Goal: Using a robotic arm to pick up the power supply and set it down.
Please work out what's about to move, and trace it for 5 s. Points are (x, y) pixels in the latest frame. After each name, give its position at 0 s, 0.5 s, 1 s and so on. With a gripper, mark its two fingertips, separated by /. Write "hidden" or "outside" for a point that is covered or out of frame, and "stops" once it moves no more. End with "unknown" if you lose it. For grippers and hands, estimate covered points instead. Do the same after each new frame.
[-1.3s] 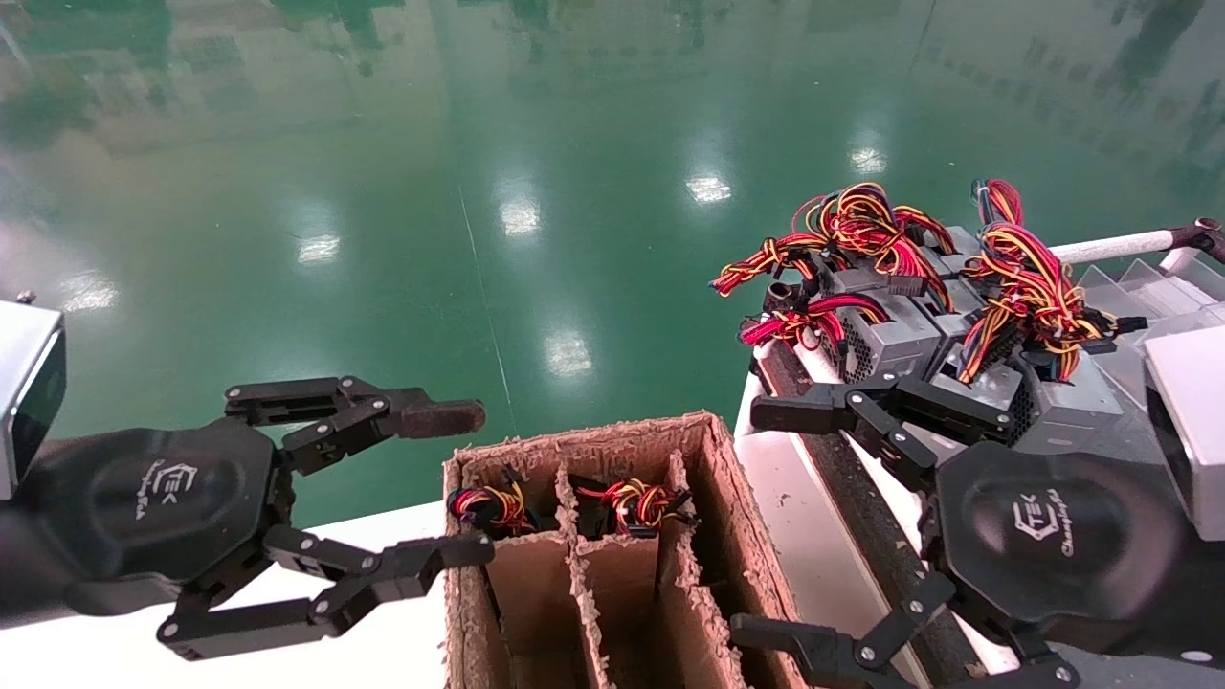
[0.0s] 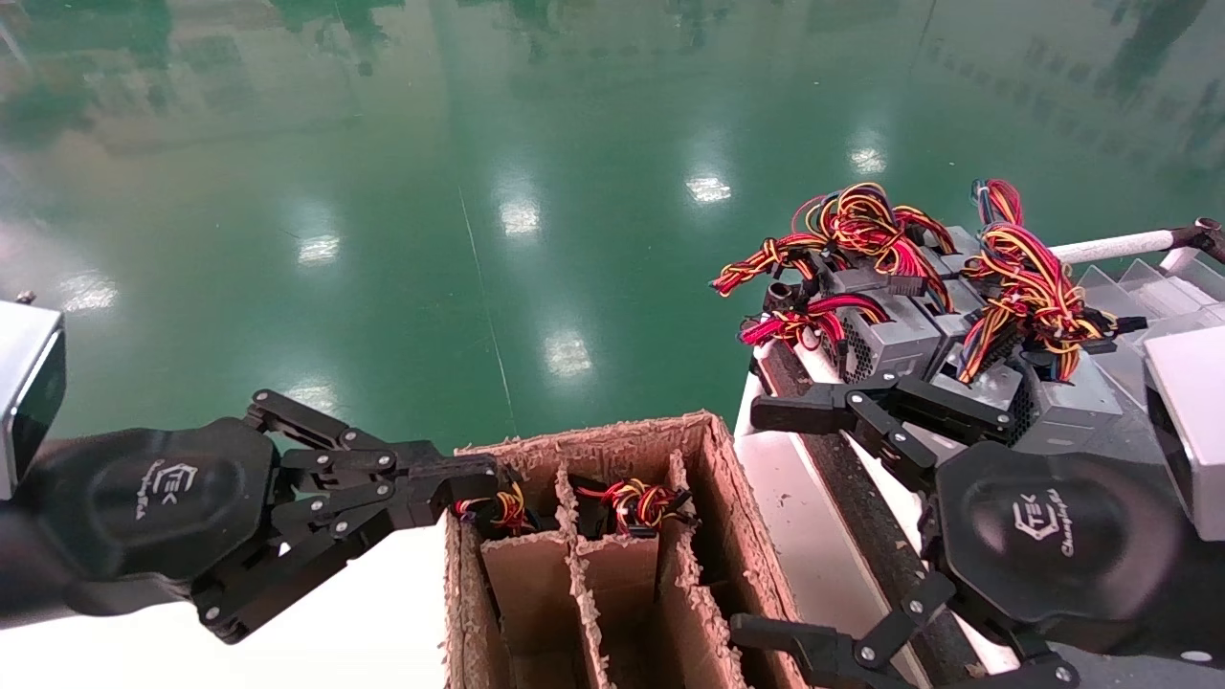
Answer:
grey power supply with coloured cables: (624, 545) (624, 545) (624, 545) (624, 545) (624, 545) (624, 545) (630, 535) (639, 517) (663, 390) (804, 155) (946, 181)
robot's left gripper: (500, 480)/(500, 470) (499, 494)/(499, 456) (489, 536)/(488, 423) (468, 576)/(469, 397) (459, 590)/(462, 389) stops
robot's right gripper: (739, 626)/(750, 453) (740, 625)/(750, 452) (752, 571)/(770, 435) (670, 551)/(698, 459) (638, 539)/(670, 466) (633, 530)/(657, 481) (635, 521)/(645, 501) (639, 460)/(644, 452) (690, 244)/(696, 236) outside outside

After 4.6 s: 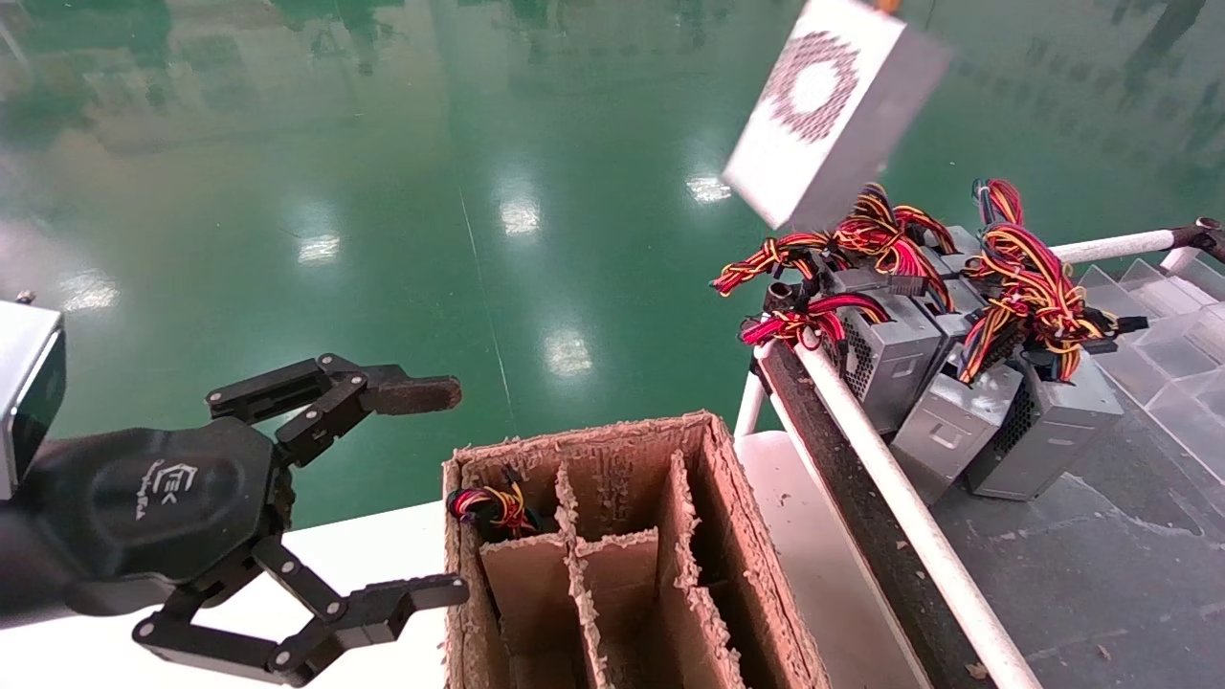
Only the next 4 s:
grey power supply with coloured cables: (838, 103) (972, 201) (1106, 298) (1090, 318) (1075, 324) stops
robot's right gripper: outside outside outside (1119, 182)/(1127, 177) (1084, 193)/(1092, 187) (1091, 176)/(1113, 163) (1082, 144)/(1130, 112) (1002, 193)/(1059, 135) (904, 282)/(949, 202)

